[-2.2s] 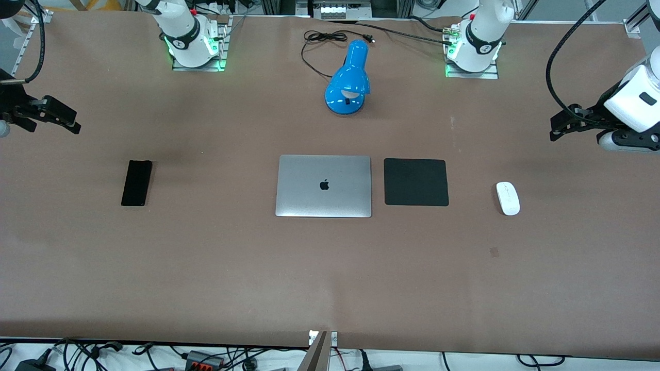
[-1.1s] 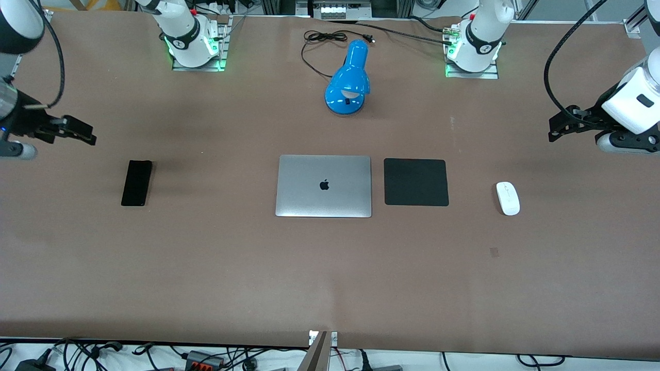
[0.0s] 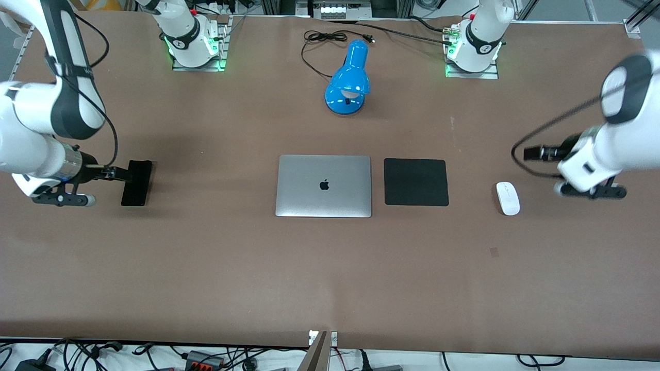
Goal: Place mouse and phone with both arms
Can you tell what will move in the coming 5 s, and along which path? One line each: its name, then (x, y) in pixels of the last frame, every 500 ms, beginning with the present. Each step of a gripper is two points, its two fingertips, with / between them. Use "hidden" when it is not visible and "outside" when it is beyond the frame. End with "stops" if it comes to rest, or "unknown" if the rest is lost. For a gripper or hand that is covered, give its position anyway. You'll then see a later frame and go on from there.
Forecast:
black smartphone: (137, 182) (137, 182) (137, 182) (137, 182) (137, 182) (137, 182) (137, 181) (142, 188) (187, 188) (232, 188) (251, 186)
white computer mouse: (507, 198) (507, 198) (507, 198) (507, 198) (504, 197) (459, 183) (425, 186) (420, 187) stops
robot's left gripper: (527, 157)/(563, 159) (523, 198)/(553, 197) (501, 205)/(528, 204) (498, 204)/(518, 204) (497, 204)/(515, 204) (451, 189)/(470, 191) (414, 191)/(431, 192) (409, 191)/(432, 193) (424, 195)/(453, 195) (488, 168)/(523, 170) (528, 153)/(569, 153)
robot's right gripper: (98, 176)/(128, 179) (112, 183)/(139, 186) (119, 186)/(144, 189) (119, 184)/(145, 187) (122, 182)/(148, 185) (124, 182)/(147, 184) (127, 180)/(147, 182) (131, 188)/(153, 188) (189, 191)/(211, 189) (226, 188)/(248, 188) (239, 187)/(260, 187)

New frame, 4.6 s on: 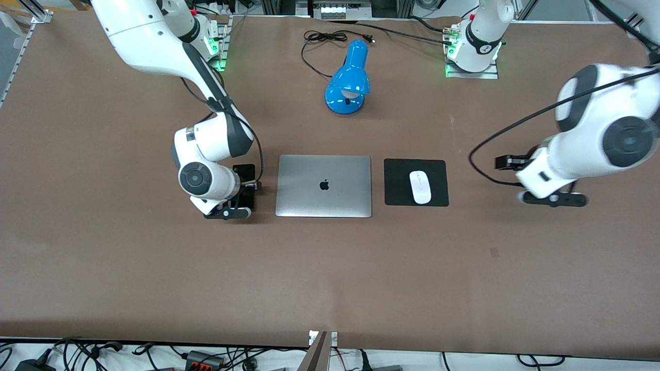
black smartphone: (243, 188) (254, 186) stops
robot's left gripper: (501, 166)/(537, 167) (531, 152)/(573, 153) (538, 154)/(577, 154) (577, 139)/(617, 137) (572, 134)/(611, 132) (570, 135)/(609, 133) (570, 136)/(610, 134) (568, 137)/(608, 135) stops
robot's right gripper: (231, 188)/(253, 188) (242, 186)/(263, 186) (246, 184)/(267, 183) (242, 187)/(268, 188) (222, 190)/(252, 192) (158, 192)/(192, 194) (49, 184)/(87, 187) (23, 176)/(65, 177) (41, 148)/(81, 149) (39, 141)/(79, 142) (40, 139)/(80, 141)

